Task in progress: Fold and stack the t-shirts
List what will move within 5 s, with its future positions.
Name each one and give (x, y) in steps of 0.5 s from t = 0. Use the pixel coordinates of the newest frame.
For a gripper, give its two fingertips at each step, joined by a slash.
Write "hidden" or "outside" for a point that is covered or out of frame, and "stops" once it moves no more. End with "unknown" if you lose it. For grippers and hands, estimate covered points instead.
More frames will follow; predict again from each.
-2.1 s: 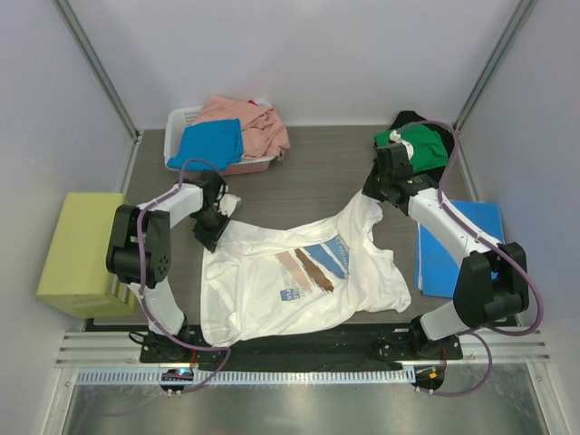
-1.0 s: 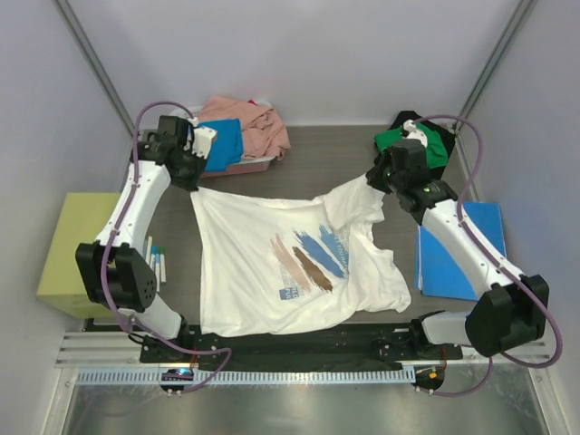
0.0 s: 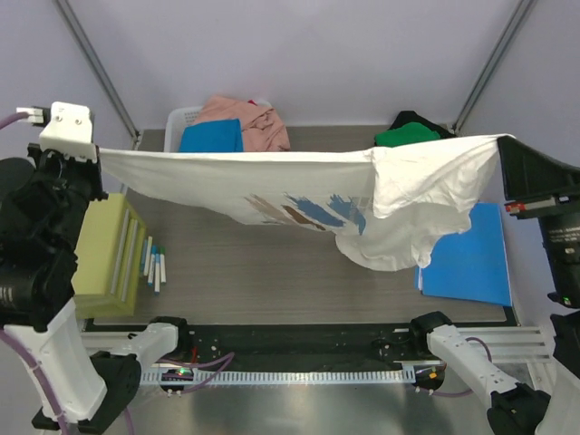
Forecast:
white printed t-shirt: (349, 191) (424, 249) (405, 252) (406, 250) (406, 251) (406, 251) (405, 251) (404, 251) (403, 251) (401, 250) (382, 242)
robot's left gripper: (92, 146)/(93, 147) (97, 160)/(97, 160) (234, 213)/(247, 225) (312, 241)/(321, 265) (337, 255)/(345, 279) (345, 277)/(352, 300) (348, 282)/(355, 303) (351, 281)/(356, 294) (345, 280)/(348, 287) (341, 272)/(341, 272) (289, 190)/(289, 190)
robot's right gripper: (501, 130)/(501, 130) (493, 135)/(493, 135) (416, 143)/(416, 143) (429, 136)/(429, 136) (419, 141)/(419, 141) (416, 143)/(416, 143) (412, 144)/(412, 144) (412, 146)/(412, 146) (410, 150)/(410, 150) (409, 151)/(409, 151) (409, 147)/(409, 147)

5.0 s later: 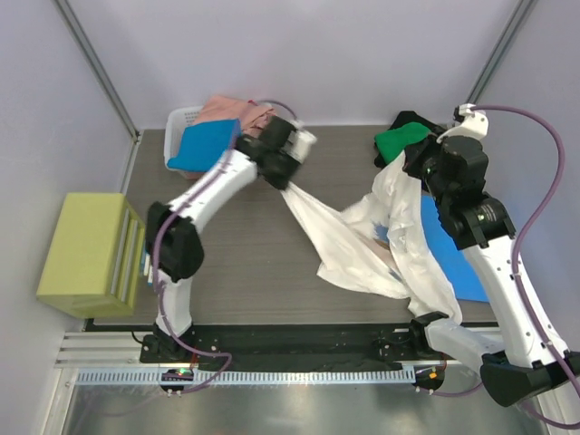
white printed t-shirt: (382, 242) (354, 257) (325, 272) (296, 288) (292, 253) (291, 241) (288, 238) (285, 235) (285, 240) (286, 246) (287, 253)
robot's left gripper: (288, 189)/(289, 189) (187, 159)/(188, 159) (118, 194)/(119, 195) (146, 198)/(147, 198) (191, 193)/(191, 193) (192, 177)/(193, 178) (189, 174)/(190, 174) (181, 168)/(181, 168) (184, 197)/(184, 197) (184, 210)/(189, 213) (180, 210)/(206, 220)
robot's right gripper: (409, 147)/(409, 147) (406, 139)/(406, 139) (473, 190)/(473, 190) (425, 177)/(425, 177) (385, 161)/(385, 161) (379, 152)/(379, 152) (377, 149)/(377, 149) (379, 142)/(379, 142) (383, 169)/(383, 169) (373, 200)/(389, 218) (367, 157)/(383, 177)

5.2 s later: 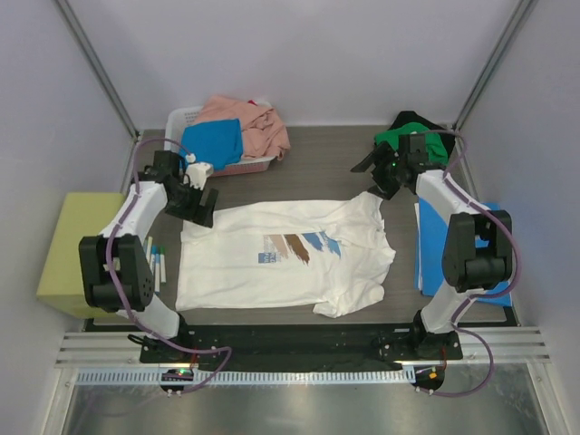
white printed t-shirt: (287, 256) (289, 256) (292, 257) (294, 257) (295, 257) (293, 257) (285, 254) (275, 251) (281, 245) (296, 235) (294, 235)
robot's left gripper: (189, 217)/(212, 225) (193, 215)/(215, 220) (188, 211)/(210, 216) (186, 209)/(208, 213) (197, 211)/(202, 212) (199, 208)/(199, 208) (182, 207)/(183, 207) (166, 194)/(194, 195) (180, 198)/(207, 201) (197, 206)/(223, 212) (212, 226)/(237, 236)
robot's right gripper: (353, 170)/(368, 189) (342, 179)/(358, 197) (356, 202)/(372, 221) (371, 197)/(387, 217) (354, 187)/(368, 204) (351, 188)/(364, 203) (353, 203)/(363, 215) (352, 209)/(362, 220) (364, 193)/(372, 203) (362, 179)/(377, 193) (337, 182)/(356, 194)

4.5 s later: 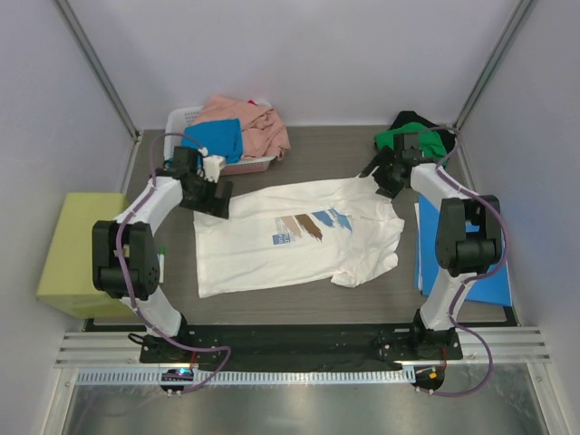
robot's left gripper: (202, 209)/(228, 216) (211, 226)/(236, 235) (205, 218)/(230, 226) (193, 219)/(220, 226) (189, 225)/(216, 231) (199, 227)/(208, 229) (203, 228)/(204, 228) (201, 228)/(201, 228) (192, 213)/(192, 214) (195, 246)/(207, 252) (197, 218)/(221, 224)
robot's right gripper: (361, 177)/(377, 192) (337, 185)/(356, 197) (337, 201)/(352, 211) (346, 208)/(360, 216) (326, 192)/(342, 197) (307, 197)/(320, 200) (309, 203)/(322, 206) (328, 213)/(341, 217) (333, 212)/(345, 217) (337, 211)/(349, 216) (333, 209)/(346, 215)

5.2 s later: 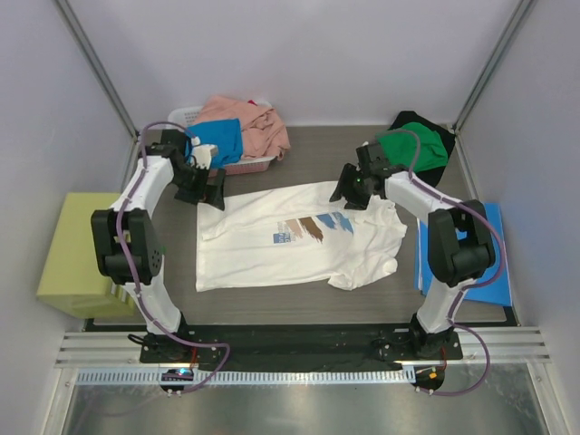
robot's left gripper: (200, 204)/(224, 208) (199, 243)/(222, 246) (197, 233)/(221, 236) (202, 237)/(217, 239) (204, 237)/(213, 238) (206, 237)/(211, 237) (204, 237)/(204, 237) (197, 238)/(197, 238) (193, 238)/(193, 238) (186, 235)/(212, 241) (206, 204)/(232, 212)
robot's right gripper: (331, 200)/(345, 207) (339, 225)/(352, 231) (345, 235)/(359, 241) (349, 237)/(361, 241) (351, 239)/(362, 243) (350, 238)/(361, 243) (351, 238)/(361, 243) (351, 238)/(362, 243) (351, 237)/(361, 242) (373, 210)/(387, 219) (350, 185)/(359, 194)

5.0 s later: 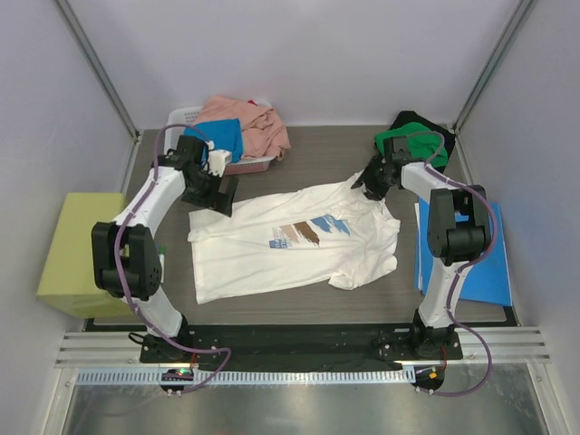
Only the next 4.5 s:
white printed t-shirt: (296, 239) (295, 239) (292, 237) (290, 238) (289, 239) (288, 241) (296, 238) (297, 238) (284, 234) (276, 232)
robot's left gripper: (204, 206)/(230, 214) (207, 211)/(232, 218) (203, 210)/(228, 217) (201, 212)/(226, 219) (199, 215)/(225, 222) (198, 217)/(224, 224) (199, 220)/(224, 227) (199, 220)/(224, 227) (186, 199)/(212, 204) (187, 202)/(214, 208)
robot's right gripper: (352, 188)/(362, 196) (356, 192)/(356, 192) (371, 205)/(371, 205) (376, 224)/(388, 232) (355, 160)/(373, 174) (332, 181)/(344, 195) (362, 171)/(376, 186) (357, 172)/(372, 187) (347, 185)/(364, 200) (345, 187)/(362, 202)

